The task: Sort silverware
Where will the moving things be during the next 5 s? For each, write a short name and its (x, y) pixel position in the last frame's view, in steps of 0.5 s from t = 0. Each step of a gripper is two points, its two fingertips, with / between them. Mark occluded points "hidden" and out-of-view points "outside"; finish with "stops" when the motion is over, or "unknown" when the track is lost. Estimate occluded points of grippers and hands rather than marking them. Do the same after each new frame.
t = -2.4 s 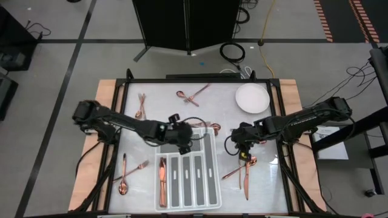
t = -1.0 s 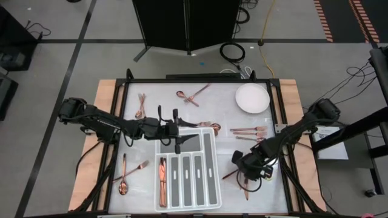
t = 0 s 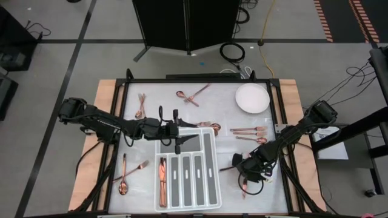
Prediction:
copper knife: (246, 178) (239, 171) (228, 159) (206, 138) (196, 133) (193, 131) (188, 126) (179, 129) (168, 151) (163, 175) (163, 181)
robot's left gripper: (197, 126)/(198, 135) (197, 126)/(198, 135) (202, 134)/(201, 143) (205, 130)/(205, 139) (205, 126)/(206, 135) (205, 127)/(206, 134) (204, 125)/(205, 127) (186, 121)/(187, 122) (169, 156)/(170, 156) (163, 185)/(164, 185) (163, 182)/(165, 182)
robot's right gripper: (248, 171)/(247, 171) (243, 173)/(243, 172) (232, 160)/(231, 159) (209, 134)/(209, 134) (202, 131)/(202, 130) (201, 130)/(201, 130) (203, 129)/(204, 123) (219, 126)/(220, 120) (220, 136)/(221, 129) (219, 150)/(219, 143) (217, 151)/(217, 145)

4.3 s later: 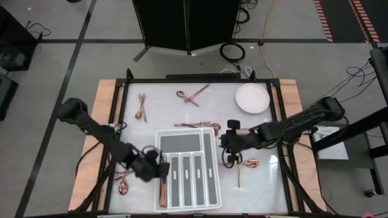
copper knife: (163, 172) (163, 180) stops
robot's left gripper: (164, 177)/(165, 177) (163, 185)/(164, 185) (162, 182)/(164, 182) (161, 182)/(166, 183) (185, 164)/(187, 171) (203, 138)/(203, 146) (190, 119)/(191, 126) (177, 108)/(179, 114) (146, 91)/(152, 92) (139, 102)/(144, 104) (136, 106)/(141, 108)
robot's right gripper: (219, 146)/(220, 139) (217, 151)/(217, 145) (217, 151)/(217, 145) (217, 151)/(217, 145) (217, 151)/(216, 145) (222, 149)/(221, 143) (219, 132)/(219, 127) (210, 116)/(211, 112) (211, 113)/(211, 109) (215, 126)/(215, 122) (214, 125)/(214, 122)

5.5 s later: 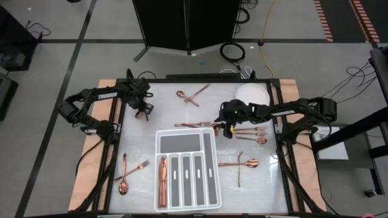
small copper spoon: (142, 107) (145, 105) (154, 118) (167, 140) (172, 167) (172, 170) (174, 172) stops
robot's left gripper: (140, 108)/(143, 109) (143, 107)/(143, 107) (153, 119)/(153, 119) (169, 140)/(169, 140) (173, 163)/(173, 163) (171, 169)/(171, 169) (176, 176)/(176, 176) (174, 172)/(173, 172) (176, 171)/(171, 173) (158, 150)/(158, 155) (127, 155)/(130, 158)

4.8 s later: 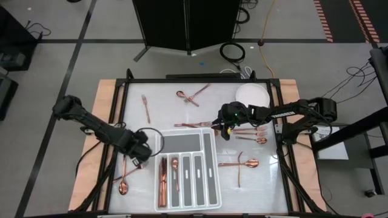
large copper spoon: (124, 175) (124, 175) (124, 175) (124, 175) (128, 172) (141, 165) (153, 160) (162, 160) (170, 163) (174, 170) (175, 180)
robot's left gripper: (131, 147)/(134, 151) (123, 167)/(127, 170) (119, 174)/(124, 176) (123, 177)/(127, 180) (123, 176)/(123, 176) (132, 168)/(132, 168) (157, 162)/(157, 162) (168, 164)/(168, 164) (166, 161)/(166, 161) (172, 162)/(172, 162) (172, 173)/(172, 173)

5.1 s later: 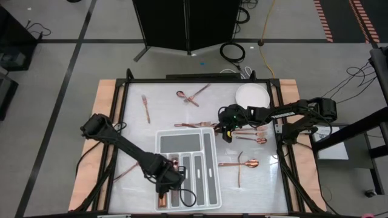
robot's left gripper: (170, 174)/(170, 174) (171, 175)/(170, 175) (174, 171)/(170, 172) (175, 147)/(172, 152) (167, 101)/(169, 106) (176, 89)/(178, 91) (188, 90)/(187, 93) (183, 95)/(182, 98) stops

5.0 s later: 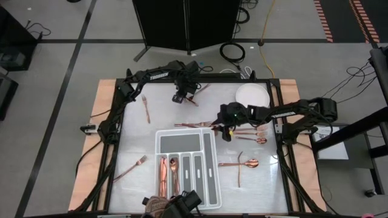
small copper spoon: (187, 98) (185, 99) (183, 98) (183, 97) (182, 93) (186, 111) (192, 142) (184, 168) (176, 180) (175, 177) (175, 176)
robot's left gripper: (186, 95)/(184, 98) (182, 96)/(181, 98) (180, 95)/(179, 98) (179, 95)/(179, 97) (179, 93)/(179, 93) (182, 113)/(182, 113) (182, 150)/(182, 150) (172, 175)/(172, 175) stops
robot's right gripper: (211, 128)/(211, 124) (209, 125)/(209, 121) (212, 123)/(212, 119) (212, 127)/(212, 123) (214, 129)/(214, 125) (215, 129)/(214, 125) (222, 133)/(222, 129) (222, 133)/(221, 129) (218, 134)/(218, 130) (218, 140)/(218, 136) (218, 140)/(217, 136)

